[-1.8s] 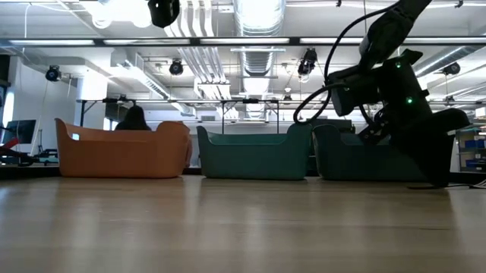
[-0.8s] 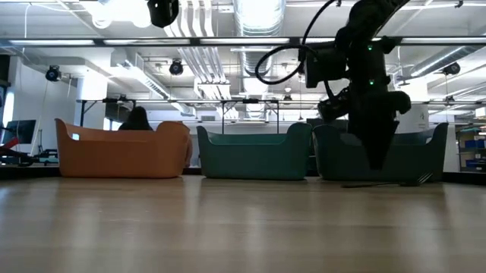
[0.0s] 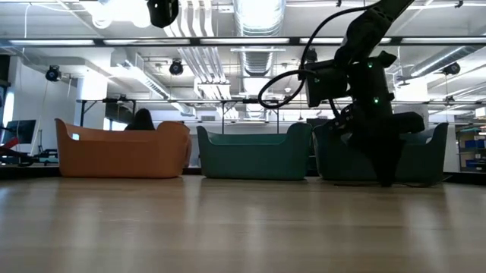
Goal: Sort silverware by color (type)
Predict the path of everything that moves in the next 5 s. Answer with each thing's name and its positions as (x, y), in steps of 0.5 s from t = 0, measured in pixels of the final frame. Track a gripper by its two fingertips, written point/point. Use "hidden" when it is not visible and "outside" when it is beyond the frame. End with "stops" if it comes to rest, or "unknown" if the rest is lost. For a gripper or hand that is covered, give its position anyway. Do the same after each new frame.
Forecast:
dark metal fork: (393, 184) (357, 138) (281, 47) (270, 30) (252, 26) (246, 23) (244, 23) (233, 28) (185, 60) (136, 92) hidden
robot's left gripper: outside outside (241, 7)/outside (238, 26)/(244, 14) (229, 25)/(239, 11) (239, 26)/(249, 12) (241, 31)/(250, 23) (244, 28)/(244, 28) (177, 67)/(177, 67) (118, 103)/(118, 103) (114, 109)/(114, 110)
robot's right gripper: (396, 198)/(395, 198) (354, 138)/(353, 138) (274, 40)/(275, 40) (263, 14)/(263, 15) (245, 16)/(245, 16) (245, 6)/(245, 6) (244, 2)/(244, 3) (246, 8)/(247, 9) (272, 33)/(275, 37) (281, 44)/(284, 46) (286, 44)/(290, 46)

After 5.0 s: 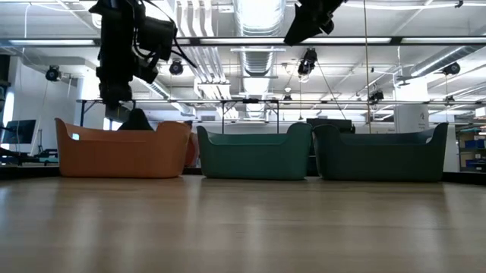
robot's left gripper: (114, 109)/(114, 110) (113, 116)/(114, 119) (175, 59)/(173, 50) (186, 35)/(181, 24) (193, 9)/outside outside outside outside stops
robot's right gripper: (286, 44)/(290, 46) (345, 51)/(346, 56) (469, 76)/(460, 85) outside outside outside outside outside outside outside outside

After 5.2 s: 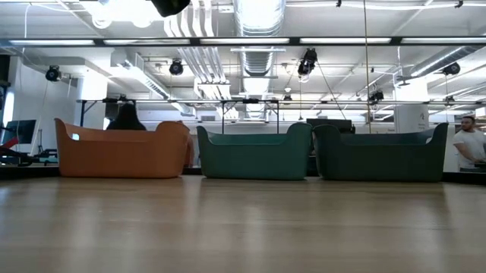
dark metal fork: hidden hidden (454, 162) (469, 209) (469, 209) (473, 210) (442, 184) (340, 113) (255, 64) (233, 60) (231, 56)
robot's left gripper: outside outside outside (189, 1)/outside (187, 3)/outside (187, 3)/outside (185, 5)/outside (161, 30)/(155, 18) (204, 46)/(207, 38) (211, 36)/(218, 28) (207, 33)/(215, 27)
robot's right gripper: outside outside outside outside outside outside outside (312, 107)/(312, 108) (253, 63)/(253, 63) (231, 59)/(231, 59) (227, 47)/(227, 47)

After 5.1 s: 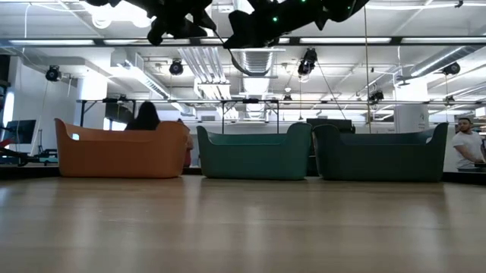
dark metal fork: (232, 55) (229, 53) (166, 87) (112, 121) (121, 135) hidden hidden hidden hidden hidden hidden
robot's left gripper: (208, 33)/(215, 27) (220, 19)/(220, 19) (205, 39)/(205, 39) (138, 103)/(138, 103) (133, 127)/(134, 128) (171, 92)/(175, 90) (186, 68)/(188, 60) (201, 45)/(204, 34) (204, 34)/(207, 21) stops
robot's right gripper: (227, 47)/(227, 47) (226, 46)/(226, 46) (245, 54)/(249, 54) (337, 97)/(340, 98) (374, 89)/(374, 94) outside outside outside outside outside outside

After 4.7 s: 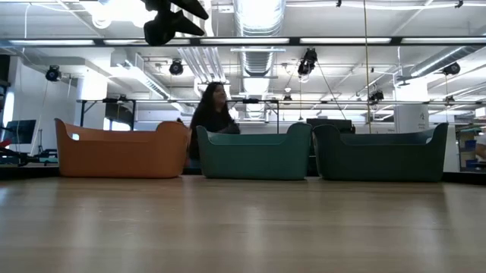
white-handled fork: hidden hidden hidden hidden hidden hidden hidden (305, 156) (295, 163) (284, 172) (273, 180)
teal plastic bin: (254, 155) (254, 155) (254, 155) (254, 155) (254, 155) (254, 155) (254, 155) (254, 155) (250, 154) (245, 154) (239, 153)
robot's left gripper: (204, 32)/(207, 18) (203, 32)/(207, 18) outside outside outside outside outside (161, 0)/outside outside (160, 1)/outside (157, 2)/outside
robot's right gripper: outside outside outside outside outside outside outside (353, 109)/(353, 109) (303, 120)/(303, 120) (273, 142)/(276, 143) (252, 158)/(261, 157)

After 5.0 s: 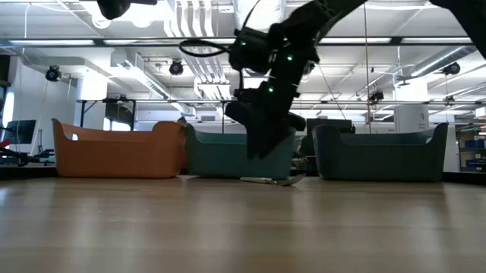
white-handled fork: (273, 180) (273, 180) (273, 180) (275, 181) (288, 182) (296, 183) (289, 182) (282, 181) (279, 180) (279, 180) (273, 155)
robot's left gripper: (157, 2)/outside (153, 6)/outside (152, 6)/outside (151, 3)/outside (150, 3)/outside (149, 2)/outside (149, 2)/outside (148, 2)/outside stops
robot's right gripper: (252, 158)/(261, 157) (240, 144)/(251, 147) (246, 164)/(258, 165) (252, 177)/(262, 176) (271, 193)/(275, 193) (279, 180)/(281, 180) (255, 124)/(255, 124) (245, 145)/(251, 149) (234, 167)/(243, 171) (232, 190)/(239, 192) (234, 161)/(235, 161)

